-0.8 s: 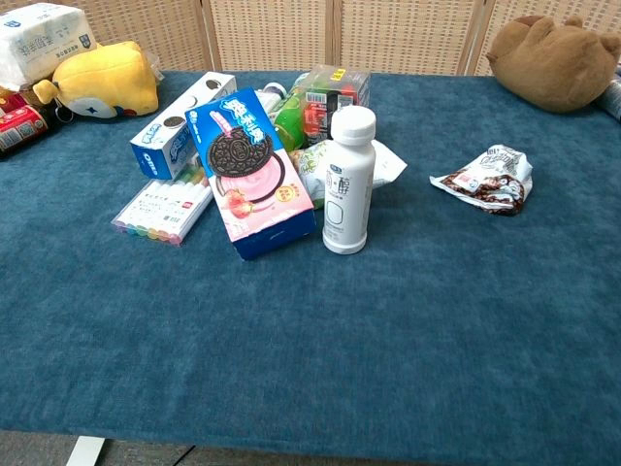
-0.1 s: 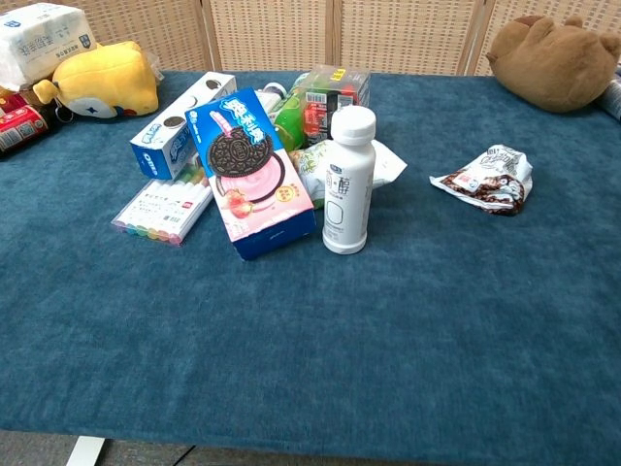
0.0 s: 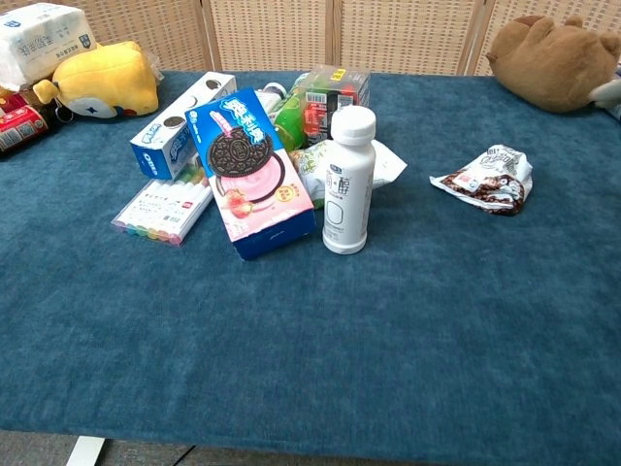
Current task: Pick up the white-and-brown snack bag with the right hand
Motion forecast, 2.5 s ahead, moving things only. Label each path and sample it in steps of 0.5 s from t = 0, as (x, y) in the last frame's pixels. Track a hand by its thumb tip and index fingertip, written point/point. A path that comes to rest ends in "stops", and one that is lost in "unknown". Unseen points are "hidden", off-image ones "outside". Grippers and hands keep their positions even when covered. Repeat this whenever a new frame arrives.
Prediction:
white-and-brown snack bag: (489, 181) (489, 181) (489, 181) (489, 181) (543, 169) (567, 76)
five-fingered robot hand: (619, 189)/(589, 96) (515, 199)/(471, 107) (497, 204)/(454, 125) (494, 212)/(454, 134) (509, 183)/(501, 144) (530, 97)/(522, 49)

